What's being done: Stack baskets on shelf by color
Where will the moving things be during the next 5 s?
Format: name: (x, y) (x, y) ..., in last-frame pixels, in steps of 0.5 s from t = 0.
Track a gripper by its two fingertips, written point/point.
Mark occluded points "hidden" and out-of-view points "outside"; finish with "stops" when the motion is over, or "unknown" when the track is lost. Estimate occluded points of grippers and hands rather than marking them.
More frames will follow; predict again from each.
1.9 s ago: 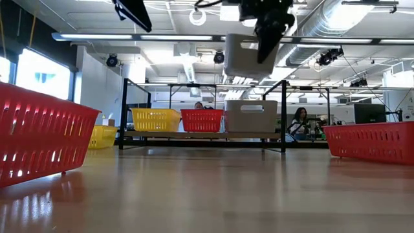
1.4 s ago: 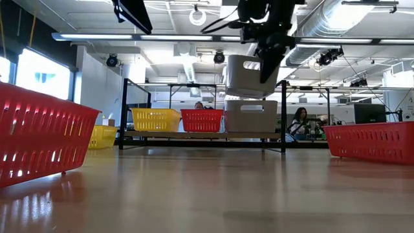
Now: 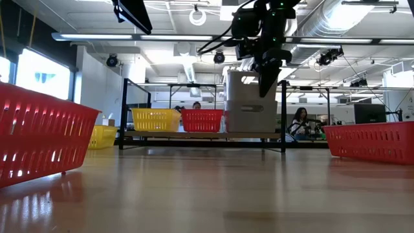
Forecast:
gray plastic bin: (252, 91) (252, 101) (252, 110) stops
robot's left gripper: (150, 29)/(150, 25) (150, 29)/(150, 25) (143, 32)/(143, 29) (118, 31)/(116, 27) (93, 48)/(92, 46) (88, 78)/(89, 79) (77, 108)/(76, 111) (73, 119)/(72, 123) (74, 118)/(73, 122) (90, 110)/(90, 114) (88, 121)/(86, 125)
robot's right gripper: (262, 97)/(262, 97) (263, 97)/(261, 97) (259, 78)/(260, 79) (260, 71)/(260, 73) stops

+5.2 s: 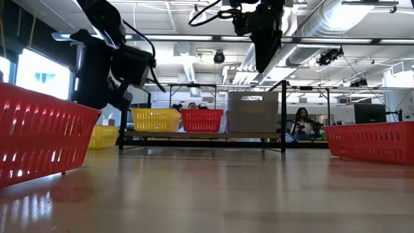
yellow plastic basket: (95, 137) (85, 130) (72, 114) (80, 82) (126, 40) (155, 54) (159, 82) (154, 97) (153, 104) (154, 105) (155, 114)
robot's left gripper: (85, 126)/(82, 131) (79, 126)/(79, 126) (67, 105)/(67, 105) (85, 71)/(85, 71) (127, 28)/(127, 28) (156, 44)/(156, 44) (158, 76)/(158, 76) (154, 89)/(154, 89) (154, 97)/(154, 97) (157, 97)/(157, 98) (158, 97)/(156, 98)

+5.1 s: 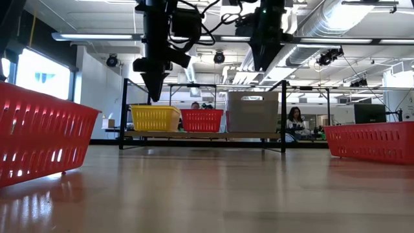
robot's left gripper: (157, 95)/(155, 96) (166, 67)/(166, 66) (158, 23)/(158, 19) (144, 16)/(145, 11) outside outside outside outside outside outside outside
robot's right gripper: (257, 71)/(263, 70) (278, 64)/(283, 63) (291, 46)/(295, 46) (357, 42)/(359, 45) (388, 32)/(386, 39) (377, 22)/(374, 31) (369, 23)/(368, 32) stops

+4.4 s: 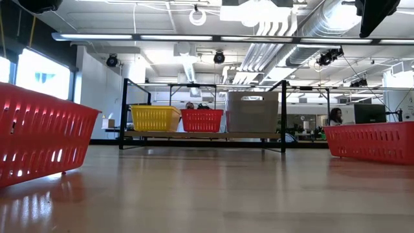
red plastic basket: (39, 134) (41, 134) (42, 134) (44, 135) (68, 137) (111, 124) (185, 96) (236, 75) (262, 63) (281, 56) (294, 52)
robot's left gripper: outside outside outside outside outside (103, 68)/(104, 67) (179, 61)/(180, 61) (210, 46)/(211, 46) (240, 39)/(241, 38) (248, 34)/(248, 34) (259, 28)/(260, 28)
robot's right gripper: (369, 25)/(367, 34) (371, 24)/(368, 33) (372, 24)/(369, 33) (372, 24)/(369, 33) (371, 23)/(368, 32) outside outside outside (303, 4)/(289, 14) (305, 16)/(294, 27) (314, 19)/(303, 31)

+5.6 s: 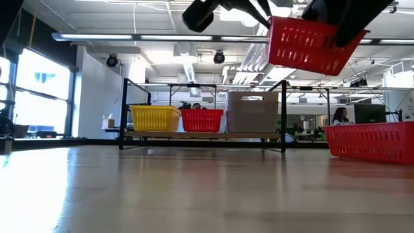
red plastic basket: (313, 46) (303, 49) (292, 48) (274, 37) (256, 27) (235, 33) (214, 39) (204, 57) (203, 84) (207, 99) (206, 110)
robot's left gripper: (275, 14)/(275, 14) (273, 17)/(279, 11) (268, 25)/(284, 9) (236, 19)/(249, 6) outside outside (150, 16)/(155, 14) (137, 17)/(141, 15) (129, 19)/(134, 18) stops
robot's right gripper: (337, 47)/(325, 54) (327, 51)/(327, 51) (328, 52)/(328, 52) (329, 50)/(329, 50) (274, 19)/(274, 19) (233, 9)/(233, 9) (209, 22)/(209, 22) (210, 60)/(210, 60) (209, 87)/(209, 87) (213, 105)/(213, 105) (214, 106)/(215, 106)

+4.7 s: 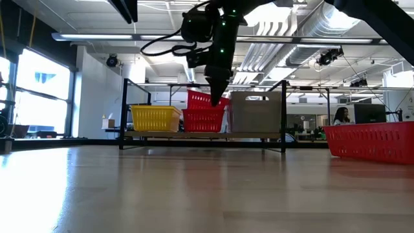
red plastic basket: (208, 103) (205, 114) (204, 118) stops
robot's left gripper: (129, 19)/(134, 18) (129, 19)/(134, 18) (129, 18)/(134, 17) (129, 16)/(133, 14) (129, 16)/(133, 14) (132, 15)/(135, 12) (135, 13)/(140, 10) (137, 9)/(142, 3) outside outside outside
robot's right gripper: (214, 106)/(214, 106) (213, 106)/(214, 105) (216, 84)/(218, 84) (233, 72)/(236, 71) (270, 63)/(273, 62) (386, 33)/(396, 35) outside outside outside outside outside

